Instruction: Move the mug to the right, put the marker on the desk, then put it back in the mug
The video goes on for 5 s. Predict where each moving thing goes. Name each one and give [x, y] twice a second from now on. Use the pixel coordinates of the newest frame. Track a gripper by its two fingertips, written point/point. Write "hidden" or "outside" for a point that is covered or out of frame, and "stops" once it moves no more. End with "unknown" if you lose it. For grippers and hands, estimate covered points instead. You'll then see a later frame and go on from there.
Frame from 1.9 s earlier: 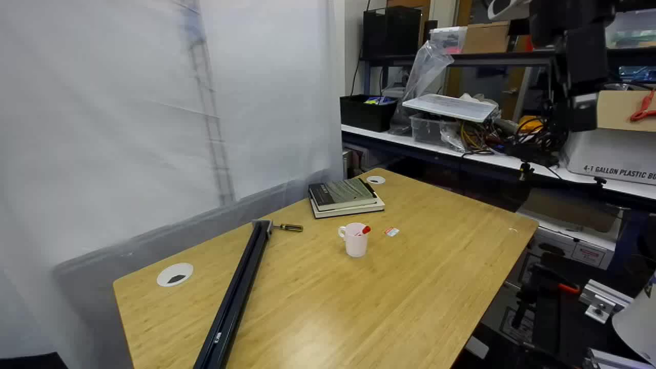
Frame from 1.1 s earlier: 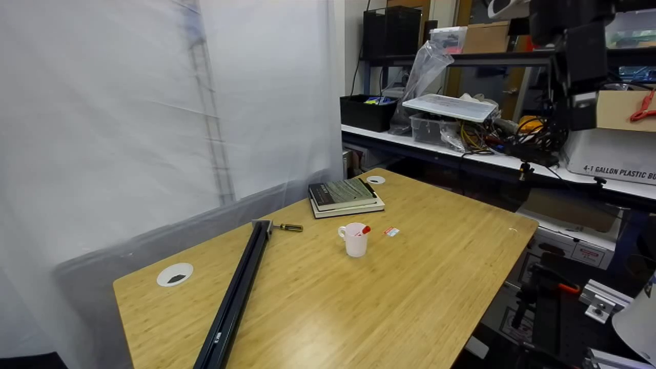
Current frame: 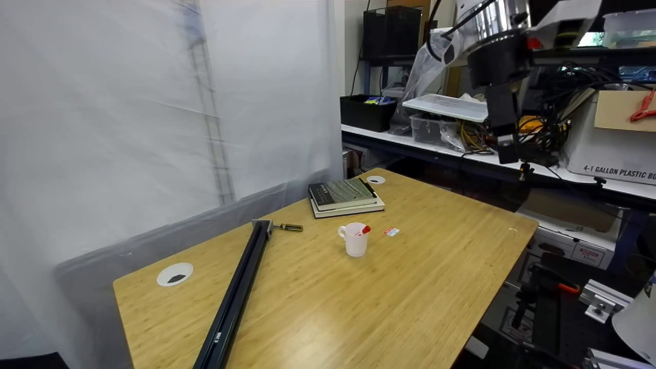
gripper: [513, 157]/[510, 162] [478, 181]/[470, 194] [445, 190]/[432, 203] [409, 173]/[392, 184] [386, 172]/[367, 181] [387, 178]/[368, 187] [391, 180]/[372, 189] [391, 180]/[372, 189] [391, 180]/[372, 189] [390, 182]/[371, 192] [380, 190]/[361, 200]

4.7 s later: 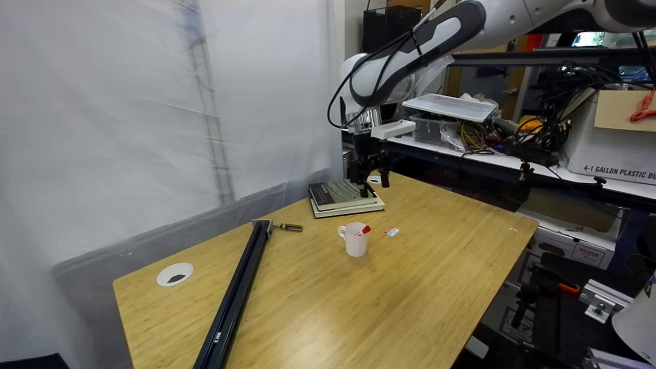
gripper: [385, 188]/[366, 197] [380, 194]/[361, 203] [380, 202]/[362, 212] [379, 204]/[361, 214] [376, 207]/[360, 216] [375, 212]/[359, 223] [374, 216]/[358, 226] [373, 220]/[358, 231] [369, 225]/[360, 231] [365, 227]/[364, 228] [365, 221]/[364, 222]

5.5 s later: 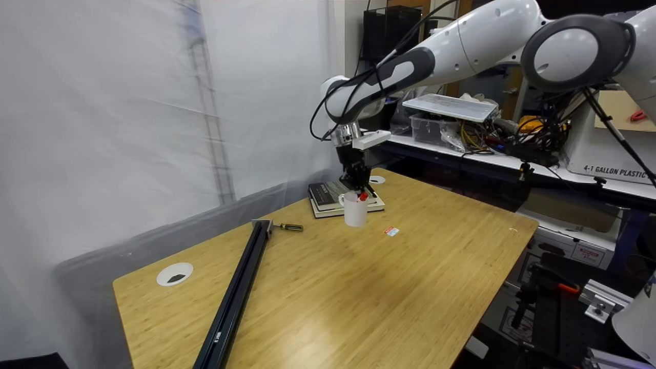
white mug: [355, 209] [363, 201] [378, 203] [387, 206] [393, 208] [400, 210] [407, 210] [412, 208] [415, 208] stops
red-capped marker: [358, 205] [367, 196] [381, 199] [390, 202] [396, 204] [403, 207] [409, 207] [415, 206] [418, 206] stops
gripper: [364, 200]/[363, 200] [372, 191]/[372, 192] [388, 194]/[388, 194] [397, 199]/[397, 199] [403, 200]/[402, 200] [410, 204]/[410, 204] [418, 205]/[417, 205] [422, 201]/[421, 201] [426, 202]/[426, 202] stops

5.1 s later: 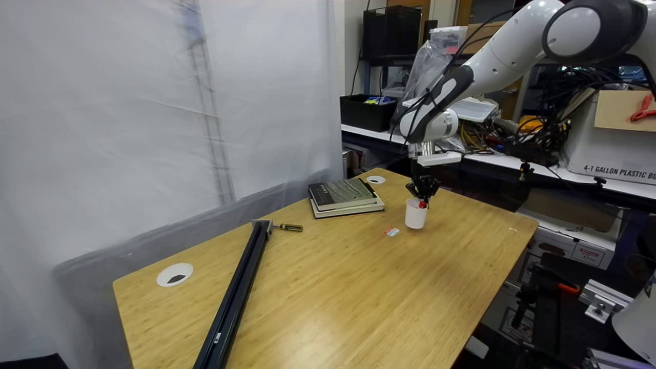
gripper: [426, 208]/[425, 208] [425, 209]/[425, 209] [424, 210]/[424, 210] [423, 212]/[423, 212] [423, 213]/[421, 213] [428, 210]/[415, 213] [426, 199]/[406, 203] [423, 179]/[401, 182] [404, 174]/[378, 171] [363, 194]/[336, 185] [346, 192]/[323, 178]

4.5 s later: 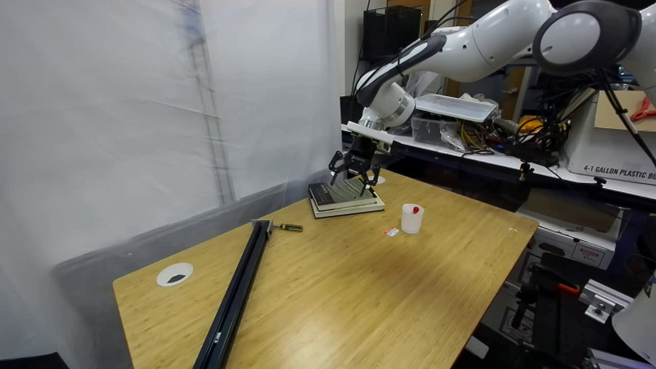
gripper: [361, 195]/[334, 185] [346, 192]/[323, 178] [347, 192]/[324, 178] [347, 193]/[325, 179] [358, 198]/[336, 184] [377, 203]/[356, 191] [400, 203]/[377, 192] [411, 208]/[385, 198] [420, 203]/[394, 194] [423, 205]/[397, 196] [424, 215]/[398, 208]

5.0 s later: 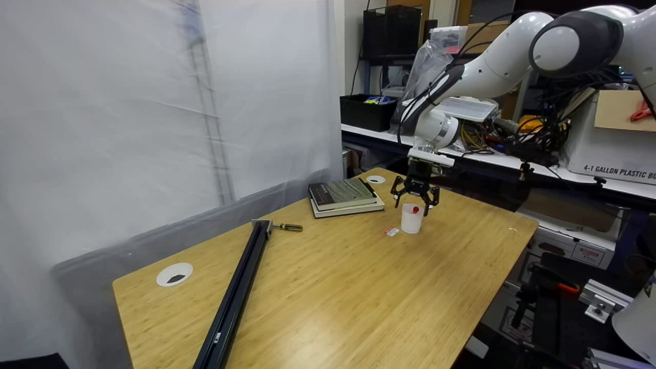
gripper: [424, 215]/[398, 208] [426, 216]/[400, 209] [428, 216]/[402, 208] [424, 216]/[405, 211] [417, 217]/[412, 215] [415, 217]/[415, 216] [415, 215]/[409, 213] [413, 206]/[393, 200] [403, 208]/[380, 198] [394, 202]/[373, 192] [393, 192]/[370, 183]

